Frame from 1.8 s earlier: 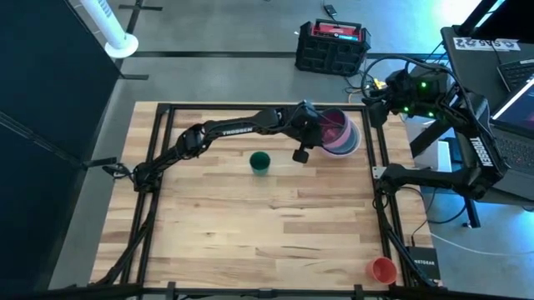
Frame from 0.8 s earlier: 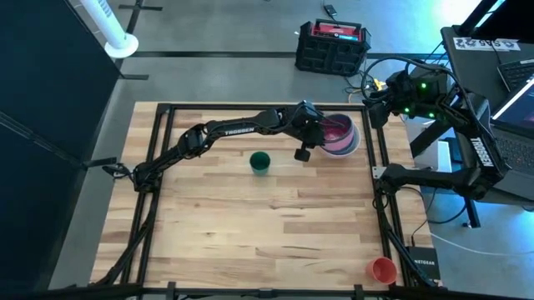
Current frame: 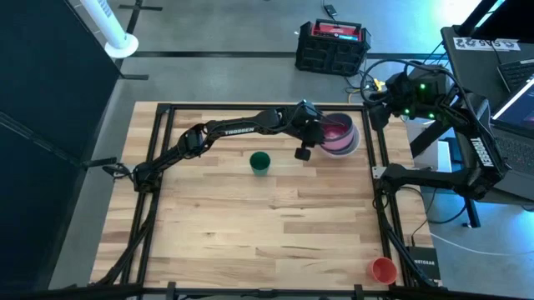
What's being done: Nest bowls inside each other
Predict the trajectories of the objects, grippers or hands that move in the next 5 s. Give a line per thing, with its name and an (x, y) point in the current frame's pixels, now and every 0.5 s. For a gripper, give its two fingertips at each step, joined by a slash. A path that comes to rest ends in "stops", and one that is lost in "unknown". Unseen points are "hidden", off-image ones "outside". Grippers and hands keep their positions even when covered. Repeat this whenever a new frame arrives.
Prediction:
robot's left gripper: (325, 140)/(324, 143) (326, 142)/(325, 145) (326, 135)/(326, 138) (322, 139)/(321, 142) (325, 139)/(325, 142) (330, 140)/(330, 143) (331, 137)/(331, 140) (328, 136)/(327, 139) (327, 135)/(326, 138) (314, 123)/(315, 126) (290, 132)/(291, 135)

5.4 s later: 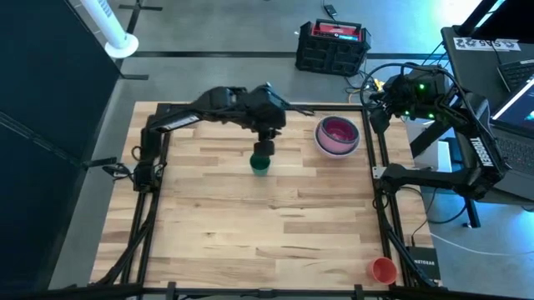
robot's left gripper: (280, 129)/(280, 132) (246, 133)/(246, 136) (254, 154)/(254, 157) (259, 148)/(259, 151) stops
robot's right gripper: (364, 105)/(371, 97) (361, 100)/(368, 92) (360, 102)/(366, 94) (360, 104)/(366, 96) (362, 148)/(363, 140) (379, 184)/(376, 176) (372, 217)/(365, 208) (382, 250)/(378, 239) (387, 261)/(384, 250) (378, 266)/(375, 255) (374, 265)/(373, 255)

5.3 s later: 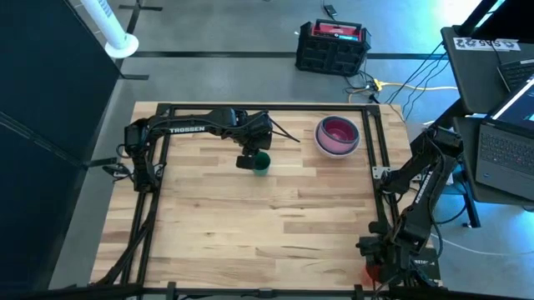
red cup: (375, 272) (331, 223) (289, 176) (265, 143) (264, 148) (264, 155) (264, 162) stops
robot's left gripper: (260, 147)/(259, 150) (258, 146)/(258, 149) (239, 141)/(240, 144) (227, 142)/(228, 145) (222, 141)/(223, 144) stops
robot's right gripper: (373, 262)/(372, 262) (332, 227)/(332, 227) (295, 160)/(295, 160) (271, 136)/(271, 136) (268, 139)/(268, 139) (265, 149)/(265, 149) (264, 153)/(264, 152) (262, 155)/(261, 147) (281, 146)/(281, 137) (318, 140)/(321, 131) (333, 145)/(337, 137)

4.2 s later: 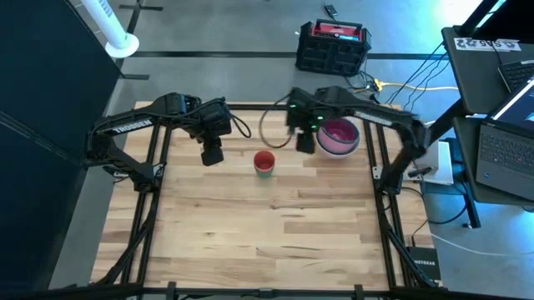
robot's right gripper: (299, 141)/(300, 131) (328, 143)/(332, 134) (331, 142)/(335, 134) (331, 139)/(335, 131) (328, 144)/(332, 137) (323, 151)/(327, 144) (322, 153)/(326, 145) (323, 155)/(326, 147) (336, 153)/(340, 145) (346, 166)/(347, 156) (341, 169)/(342, 160)

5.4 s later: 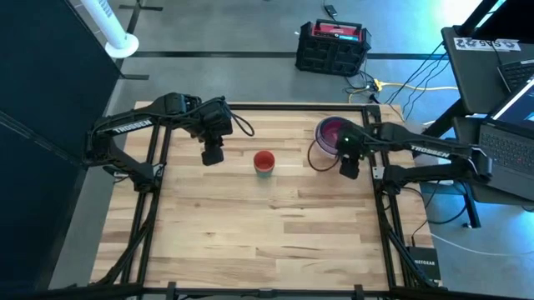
small magenta bowl: (336, 134) (336, 134) (336, 134) (336, 134) (336, 134) (336, 134) (337, 133) (339, 131) (342, 133) (333, 140) (322, 153)
pink bowl: (336, 135) (336, 135) (336, 135) (336, 135) (336, 135) (336, 135) (337, 134) (339, 132) (342, 134) (333, 141) (322, 154)
blue-grey bowl: (337, 136) (337, 136) (337, 136) (337, 136) (337, 136) (337, 136) (337, 134) (339, 134) (342, 136) (333, 142) (322, 155)
large pale pink bowl: (337, 137) (337, 137) (337, 137) (337, 137) (337, 137) (337, 137) (338, 136) (339, 135) (342, 137) (334, 144) (323, 157)
robot's right gripper: (341, 163)/(344, 154) (340, 166)/(342, 157) (340, 166)/(342, 158) (339, 170)/(341, 162) (337, 171)/(339, 163) (340, 163)/(342, 154) (340, 165)/(341, 156) (341, 163)/(342, 156) (340, 160)/(340, 159) (333, 166)/(333, 165) (325, 182)/(325, 181)

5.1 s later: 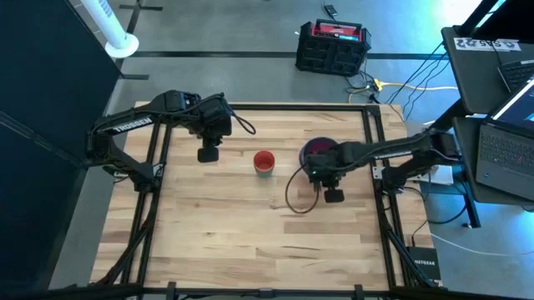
small magenta bowl: (320, 155) (312, 159) (304, 163) stops
pink bowl: (320, 156) (312, 160) (304, 164) stops
blue-grey bowl: (320, 157) (312, 161) (304, 165) stops
large pale pink bowl: (321, 158) (313, 162) (305, 167) stops
robot's left gripper: (222, 138)/(221, 141) (222, 138)/(221, 141) (222, 138)/(221, 141) (222, 138)/(221, 141) (222, 138)/(221, 141) (225, 149)/(225, 150) (257, 124)/(257, 124) (265, 123)/(265, 123) (265, 127)/(265, 127) (254, 124)/(254, 124) (240, 125)/(240, 125)
robot's right gripper: (323, 184)/(322, 183) (310, 194)/(310, 193) (309, 193)/(309, 192) (310, 195)/(309, 190) (309, 192)/(308, 184) (320, 161)/(321, 158) (350, 137)/(350, 137) (344, 147)/(344, 147) (345, 145)/(345, 145) (340, 148)/(340, 147) (327, 167)/(327, 167)

